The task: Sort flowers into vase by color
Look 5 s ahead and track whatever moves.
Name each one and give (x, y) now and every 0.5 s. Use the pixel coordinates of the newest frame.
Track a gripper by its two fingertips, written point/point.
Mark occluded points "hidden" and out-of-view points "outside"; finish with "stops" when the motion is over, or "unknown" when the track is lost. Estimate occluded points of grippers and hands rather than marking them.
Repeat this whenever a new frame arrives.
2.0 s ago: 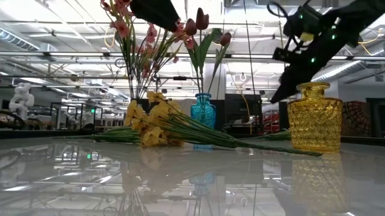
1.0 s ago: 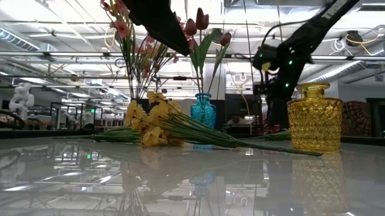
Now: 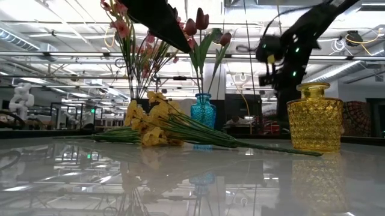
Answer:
small yellow flower bunch: (292, 122) (291, 85) (285, 61) (275, 46) (265, 31) (265, 31) (265, 31) hidden hidden hidden hidden
robot's left gripper: (189, 52)/(185, 47) (206, 34)/(207, 28) outside outside outside outside outside outside outside outside outside
robot's right gripper: (277, 118)/(277, 118) (276, 73)/(276, 73) (275, 43)/(275, 43) (262, 19)/(262, 19) (248, 8)/(248, 8) (247, 11)/(247, 11) (247, 11)/(247, 11) (248, 13)/(248, 13) outside outside outside

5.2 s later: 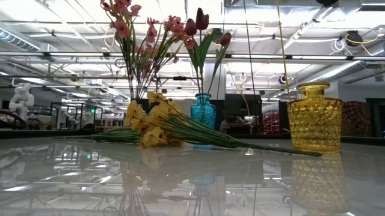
small yellow flower bunch: hidden hidden hidden hidden (298, 3) (308, 5) (297, 14) (295, 28) (296, 45) (297, 50) (298, 53)
robot's left gripper: outside outside outside outside (168, 24)/(169, 29) (169, 36)/(170, 44) (177, 37)/(182, 42) (181, 34)/(191, 34) (184, 30)/(199, 21) (184, 44)/(198, 37) (185, 71)/(198, 70)
robot's right gripper: outside outside outside outside outside outside (283, 8)/(283, 9) (283, 19)/(283, 23) (289, 31)/(288, 41) (302, 34)/(301, 51) (312, 19)/(308, 40)

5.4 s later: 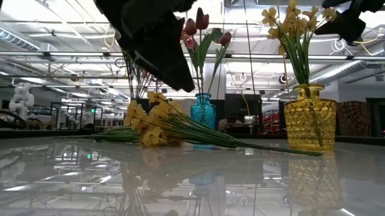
long yellow flower bunch: (202, 129) (202, 129) (194, 136) (196, 136) (218, 108) (219, 107) (217, 107) (205, 101) (195, 87) (189, 70) hidden
yellow flower bunch with dark centres: (132, 130) (132, 130) (131, 131) (131, 131) (143, 130) (144, 130) (144, 130) (139, 130) stops
robot's left gripper: (180, 87)/(191, 89) (199, 92)/(204, 97) (193, 131)/(189, 141) (192, 131)/(191, 133) (210, 78)/(210, 78) (213, 74)/(213, 74) (214, 73)/(215, 73) (214, 73)/(214, 73) (205, 64)/(206, 62) outside outside
robot's right gripper: (323, 9)/(315, 34) outside/(313, 6) outside outside outside (301, 22)/(286, 45) (281, 98)/(278, 100) (288, 102)/(288, 102) (290, 101)/(290, 102) (306, 35)/(306, 35) outside

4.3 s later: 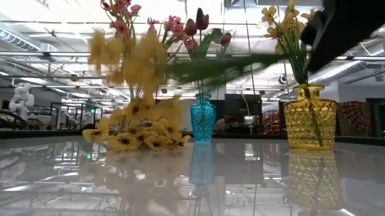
long yellow flower bunch: (189, 70) hidden hidden hidden hidden hidden hidden hidden hidden hidden (280, 15)
robot's left gripper: (185, 5)/outside outside outside outside outside outside outside outside outside outside (282, 3)/(284, 2)
robot's right gripper: (303, 75)/(303, 75) outside outside outside outside outside outside outside outside outside outside

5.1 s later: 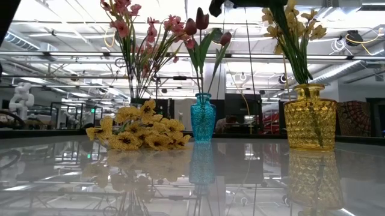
small yellow flower bunch: (298, 55) (298, 55) (295, 56) (289, 57) stops
long yellow flower bunch: (280, 15) (281, 19) (284, 25) (291, 34) (299, 40) (301, 42) stops
yellow flower bunch with dark centres: (138, 129) (138, 129) (138, 129) (138, 129) (138, 129) (138, 129) (138, 129) (138, 129) (140, 130) (151, 130) (161, 116)
robot's left gripper: (280, 4)/(282, 3) (282, 2)/(284, 1) (286, 18)/(288, 17) (279, 29)/(295, 23) (258, 45)/(286, 41) (215, 36)/(236, 36) (149, 49)/(139, 47) (125, 101)/(99, 117) (128, 127)/(108, 137) (129, 141)/(119, 145) (134, 111)/(133, 112)

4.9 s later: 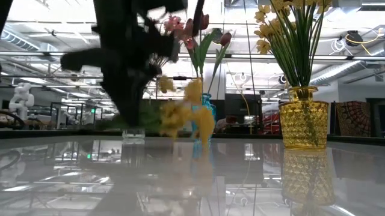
robot's left gripper: (134, 125)/(133, 126) outside outside outside outside outside outside outside outside outside outside

